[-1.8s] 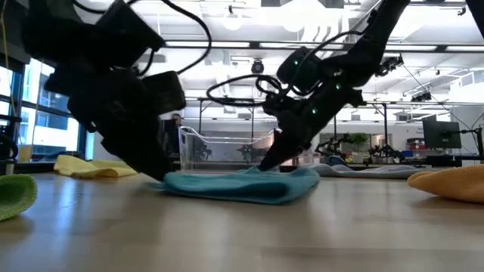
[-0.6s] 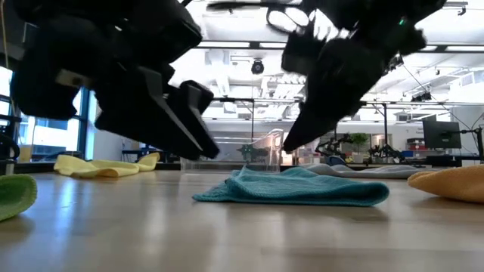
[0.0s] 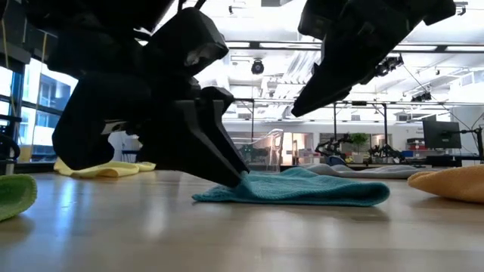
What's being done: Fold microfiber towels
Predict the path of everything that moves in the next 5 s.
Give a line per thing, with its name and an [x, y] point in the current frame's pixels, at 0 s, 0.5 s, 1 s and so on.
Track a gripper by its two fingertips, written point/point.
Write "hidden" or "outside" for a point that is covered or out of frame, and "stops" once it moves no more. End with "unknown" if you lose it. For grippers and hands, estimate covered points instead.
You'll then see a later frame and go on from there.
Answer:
teal microfiber towel: [291, 187] [276, 186] [260, 184] [250, 184] [247, 184] [247, 184] [247, 184] [246, 183] [242, 179] [236, 181] [233, 190]
robot's left gripper: [247, 177]/[240, 185] [239, 134]/[239, 135] [200, 147]/[200, 147] [190, 152]/[190, 152] [191, 151]/[191, 151] [192, 151]/[192, 151] [192, 150]/[192, 150] [192, 148]/[192, 148] [188, 131]/[188, 131] [178, 135]/[178, 135] [163, 148]/[154, 151]
robot's right gripper: [297, 108]/[295, 114] [300, 111]/[297, 117] [301, 115]/[298, 120] [268, 123]/[270, 127] [258, 146]/[255, 146] [248, 163]/[242, 161] [246, 167]/[243, 166] [244, 159]/[244, 158] [236, 149]/[236, 149] [226, 148]/[226, 148] [225, 148]/[222, 148]

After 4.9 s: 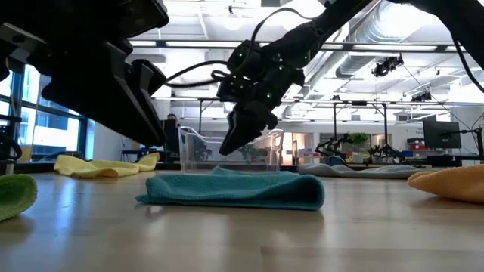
teal microfiber towel: [233, 190] [233, 190] [233, 190] [231, 189] [232, 187] [239, 186] [239, 186] [241, 186] [241, 186] [241, 186] [242, 170]
robot's left gripper: [167, 147]/[161, 148] [162, 161]/[158, 161] [226, 147]/[226, 147] [226, 176]/[226, 176] [226, 175]/[226, 175] [224, 175]/[224, 175] [225, 174]/[225, 174] [222, 162]/[222, 162] [210, 163]/[210, 163] [186, 148]/[186, 148] [185, 130]/[185, 130]
robot's right gripper: [223, 153]/[221, 152] [249, 130]/[249, 131] [260, 151]/[260, 151] [264, 150]/[264, 150] [275, 172]/[275, 172] [299, 196]/[299, 196] [291, 150]/[285, 155] [343, 162]/[320, 156] [339, 191]/[312, 176] [315, 199]/[300, 188] [298, 145]/[297, 145]

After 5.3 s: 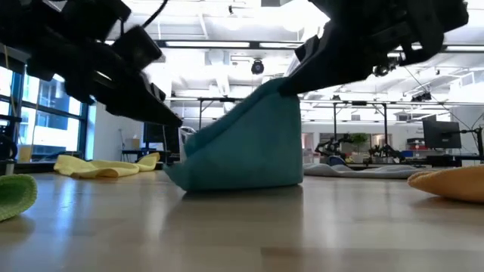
teal microfiber towel: [244, 145] [244, 146] [244, 147] [242, 142] [236, 129] [233, 150] [235, 160] [234, 173] stops
robot's left gripper: [181, 125]/[180, 125] [184, 131]/[165, 132] [207, 146]/[201, 161] [209, 155]/[208, 166] [198, 96]/[198, 96] [213, 115]/[213, 115] [218, 143]/[218, 143] [210, 141]/[215, 142] [216, 133]/[218, 131] [211, 144]/[212, 144] [207, 167]/[209, 164]
robot's right gripper: [282, 91]/[282, 91] [275, 97]/[275, 97] [275, 98]/[275, 98] [274, 97]/[274, 97] [296, 103]/[296, 103] [277, 117]/[277, 117] [282, 141]/[282, 141] [278, 149]/[280, 149] [276, 133]/[278, 135] [286, 151]/[290, 154] [277, 143]/[281, 147]

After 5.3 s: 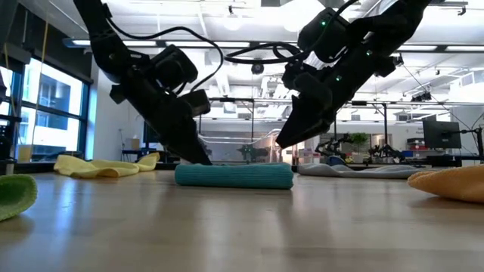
teal microfiber towel: [234, 175] [234, 174] [234, 173] [235, 173] [236, 174] [236, 175] [235, 175] [235, 174] [237, 174] [242, 175] [245, 175]
robot's left gripper: [209, 167]/[209, 166] [222, 149]/[222, 149] [218, 156]/[218, 156] [220, 153]/[220, 153] [211, 139]/[212, 138] [218, 152]/[217, 151] [216, 182]/[216, 182] [215, 149]/[215, 149] [219, 177]/[219, 177] [227, 152]/[227, 152] [223, 174]/[223, 174]
robot's right gripper: [277, 143]/[281, 147] [277, 143]/[280, 146] [284, 153]/[288, 155] [276, 163]/[276, 163] [278, 175]/[278, 175] [255, 144]/[255, 144] [247, 180]/[247, 180] [245, 158]/[245, 158] [261, 179]/[261, 179] [267, 160]/[267, 160] [274, 180]/[274, 180]

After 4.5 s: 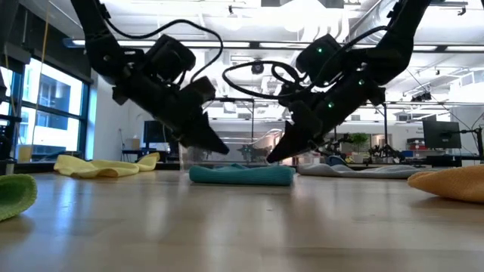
teal microfiber towel: [242, 175] [245, 175] [248, 175] [250, 175] [258, 171] [265, 168] [268, 165] [268, 164] [265, 147] [248, 121] [234, 103]
robot's left gripper: [227, 152]/[227, 152] [223, 174]/[223, 174] [223, 142]/[223, 142] [216, 157]/[210, 164] [221, 173]/[219, 180] [239, 156]/[239, 156] [242, 154]/[242, 154] [243, 153]/[243, 153] [198, 119]/[197, 115] [171, 119]/[171, 115] [171, 119]/[171, 115]
robot's right gripper: [267, 160]/[267, 160] [274, 180]/[274, 180] [274, 148]/[275, 150] [269, 133]/[271, 136] [270, 133]/[272, 135] [268, 133]/[273, 137] [261, 166]/[266, 157] [264, 177]/[265, 172] [264, 147]/[264, 147] [241, 73]/[241, 73] [229, 94]/[229, 94]

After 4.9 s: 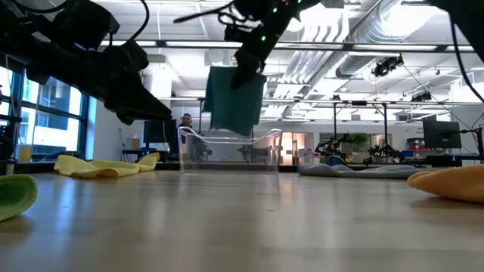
teal microfiber towel: [234, 100] [232, 118] [230, 137] [228, 156] [231, 154] [233, 152] [238, 111] [218, 97] [211, 93] [208, 92] [204, 92]
robot's left gripper: [171, 119]/[171, 115] [171, 119]/[171, 116] [171, 119]/[170, 115] [170, 120]/[169, 117] [168, 123]/[168, 120] [170, 121]/[170, 118] [179, 105]/[179, 101] [191, 58]/[197, 51] [174, 41]/[180, 40] [191, 42]/[200, 37] [196, 57]/[205, 55]
robot's right gripper: [233, 88]/[233, 88] [222, 109]/[222, 109] [217, 124]/[217, 124] [234, 149]/[231, 147] [239, 149]/[228, 141] [235, 138]/[234, 138] [244, 92]/[244, 92] [220, 77]/[220, 77] [215, 74]/[215, 74] [209, 69]/[209, 69] [206, 67]/[206, 67]

